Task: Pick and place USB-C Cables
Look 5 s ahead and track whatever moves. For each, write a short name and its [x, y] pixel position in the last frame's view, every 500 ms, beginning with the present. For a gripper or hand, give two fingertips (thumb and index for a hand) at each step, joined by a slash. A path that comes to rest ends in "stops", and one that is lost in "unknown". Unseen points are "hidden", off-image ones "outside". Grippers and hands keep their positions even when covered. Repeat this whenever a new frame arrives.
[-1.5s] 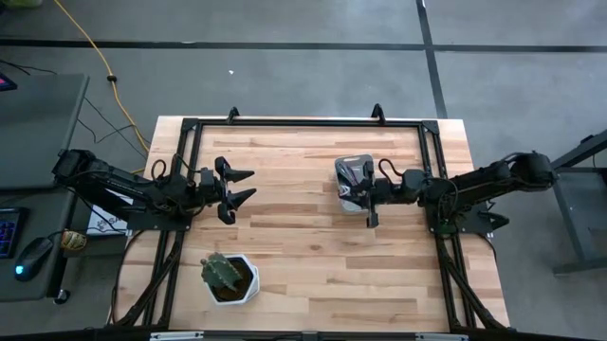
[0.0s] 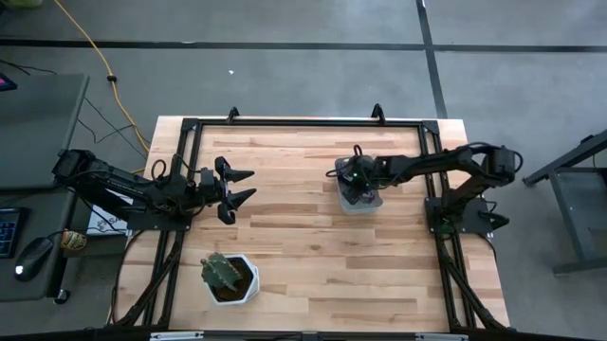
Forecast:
robot's left gripper: [254, 173]/[256, 189] [254, 173]/[256, 189] [254, 173]/[256, 189] [254, 173]/[256, 189] [254, 173]/[256, 189] [255, 175]/[258, 190] [256, 177]/[259, 192] [256, 177]/[259, 192] [246, 175]/[246, 176] [240, 183]/[240, 183] [241, 187]/[241, 187]
robot's right gripper: [352, 187]/[355, 184] [351, 191]/[356, 186] [349, 190]/[357, 179] [364, 198]/[370, 184] [361, 194]/[362, 177] [364, 194]/[365, 180] [374, 192]/[374, 192] stops

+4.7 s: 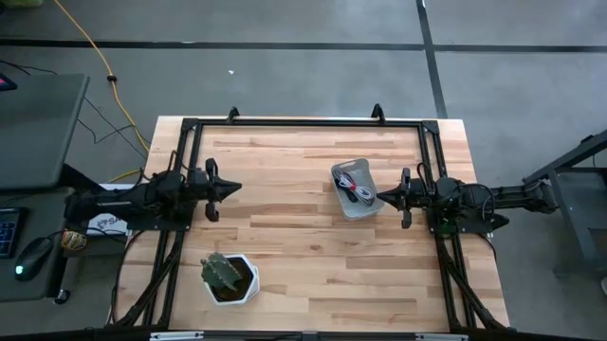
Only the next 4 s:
human hand: outside outside outside outside outside outside [10, 274]/[32, 260] [11, 266]/[34, 251] [12, 256]/[36, 238]

